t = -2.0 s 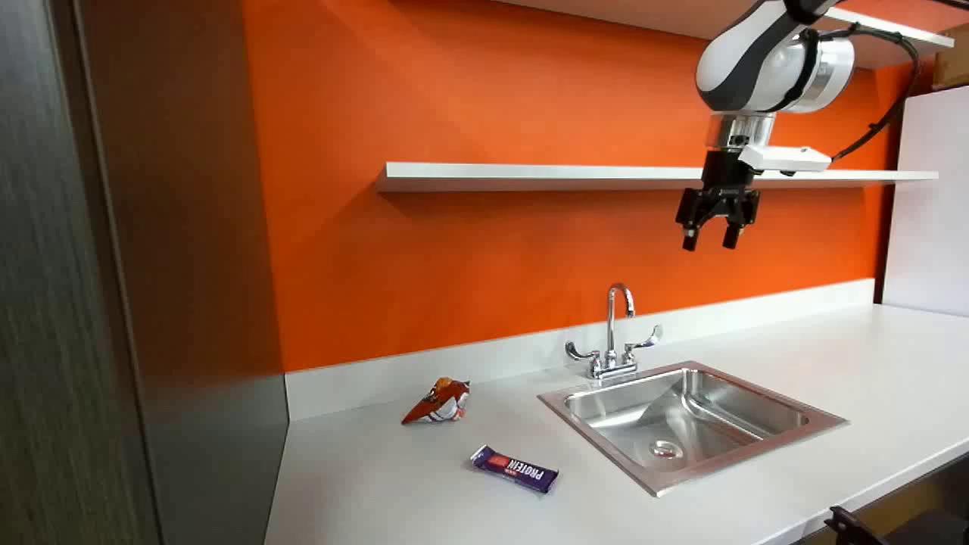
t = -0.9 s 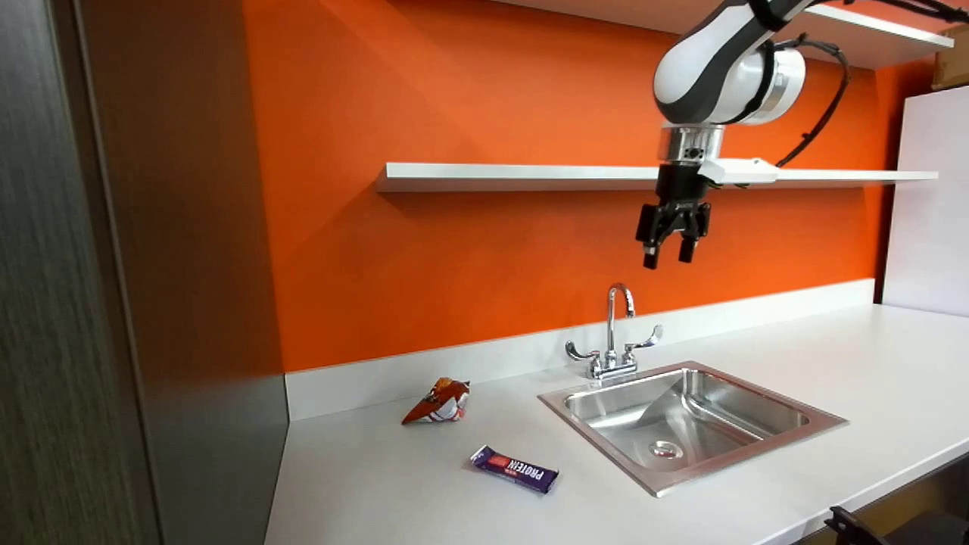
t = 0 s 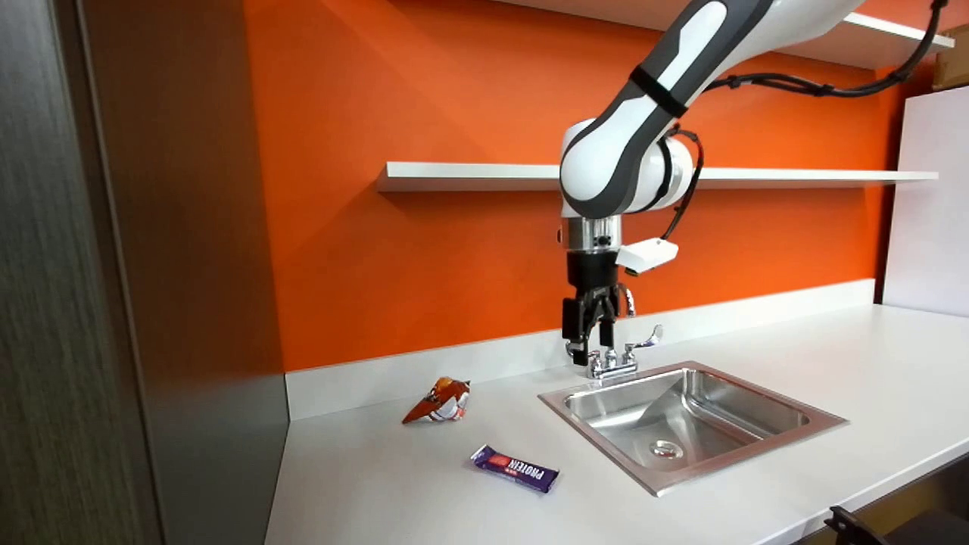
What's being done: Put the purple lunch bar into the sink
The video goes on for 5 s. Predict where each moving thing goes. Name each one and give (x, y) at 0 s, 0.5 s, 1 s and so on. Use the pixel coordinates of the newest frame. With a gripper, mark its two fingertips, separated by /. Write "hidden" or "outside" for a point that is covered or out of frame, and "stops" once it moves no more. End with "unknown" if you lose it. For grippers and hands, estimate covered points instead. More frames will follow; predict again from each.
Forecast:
purple protein bar: (513, 469) (513, 469) (513, 469) (513, 469) (513, 469) (513, 469) (513, 469) (513, 469) (513, 469) (517, 463) (510, 442)
gripper: (604, 345)/(584, 363) (580, 379)/(559, 399) (559, 405)/(538, 428) (540, 429)/(518, 455) (535, 446)/(513, 473) (531, 454)/(508, 482) (528, 454)/(505, 482) (529, 454)/(506, 481) (528, 461)/(509, 482) (523, 464)/(516, 473) (515, 442)/(507, 450)

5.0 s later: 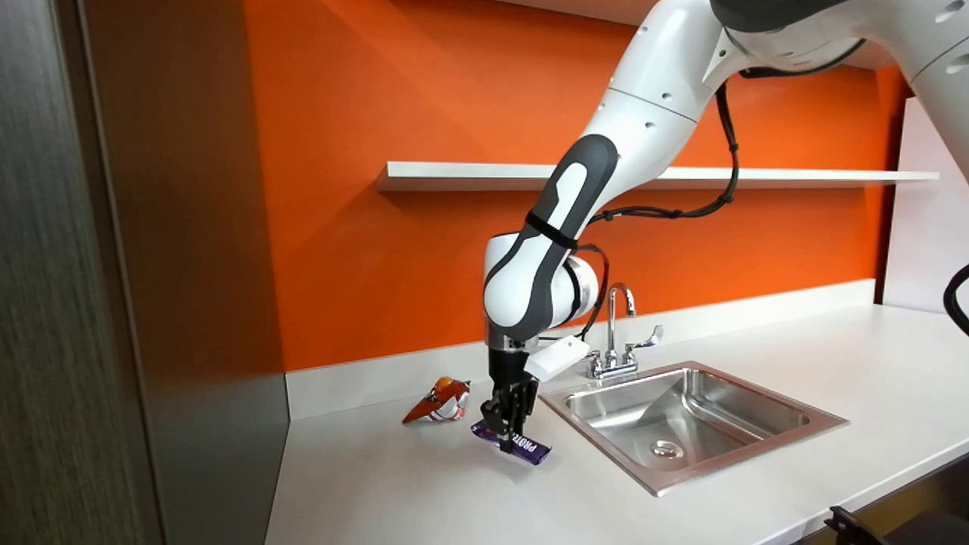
purple protein bar: (510, 442) (533, 409) (568, 391) (610, 379) (625, 394) (634, 418) (643, 441) (642, 452) stops
gripper: (515, 442)/(507, 450) (531, 409)/(523, 416) (588, 381)/(579, 385) (628, 372)/(618, 375) (630, 398)/(620, 400) (639, 420)/(628, 423) (650, 446)/(639, 448) (650, 458)/(639, 460) (650, 460)/(636, 463) (653, 440)/(621, 446) (651, 410)/(617, 416)

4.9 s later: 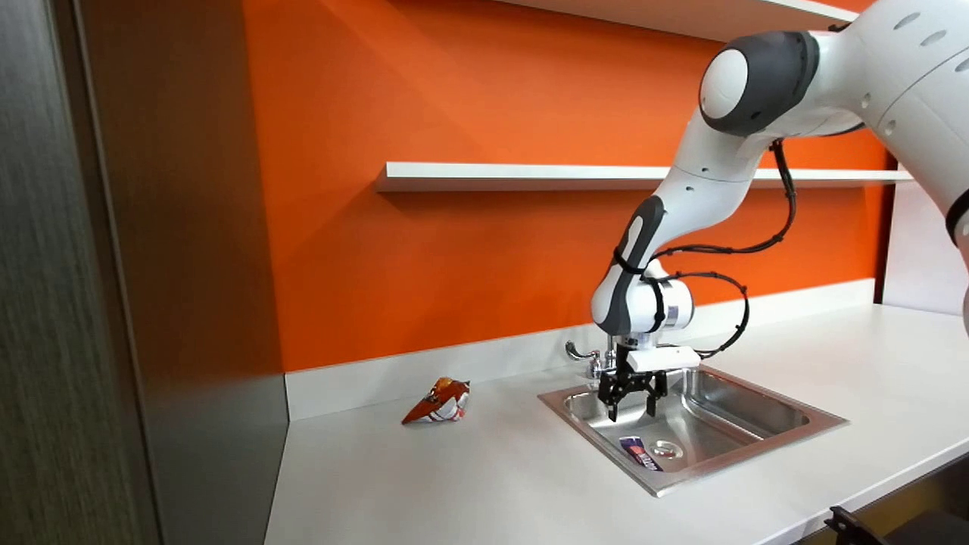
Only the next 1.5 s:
gripper: (649, 416)/(616, 422) (662, 402)/(627, 408) (690, 397)/(652, 405) (720, 389)/(681, 399)

